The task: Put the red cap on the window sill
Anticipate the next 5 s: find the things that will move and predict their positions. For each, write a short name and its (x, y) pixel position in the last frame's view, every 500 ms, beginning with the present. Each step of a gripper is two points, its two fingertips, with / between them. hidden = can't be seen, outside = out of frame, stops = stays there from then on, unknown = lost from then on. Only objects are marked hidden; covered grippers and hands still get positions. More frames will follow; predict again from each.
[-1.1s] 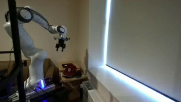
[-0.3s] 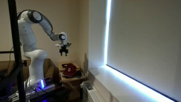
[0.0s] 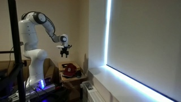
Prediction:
red baseball cap: (70, 71) (70, 71) (70, 71) (70, 71) (70, 69) (71, 66) (71, 64) (75, 59) (81, 59) (87, 62) (91, 64)
gripper: (67, 58)/(62, 57) (68, 61)/(64, 60) (70, 65)/(67, 64) (70, 65)/(67, 65) (69, 66)/(68, 66) (69, 65)/(68, 65) (70, 61)/(70, 61) (76, 53)/(76, 53) (77, 53)/(77, 54) (88, 57)/(88, 57) (88, 59)/(88, 59)

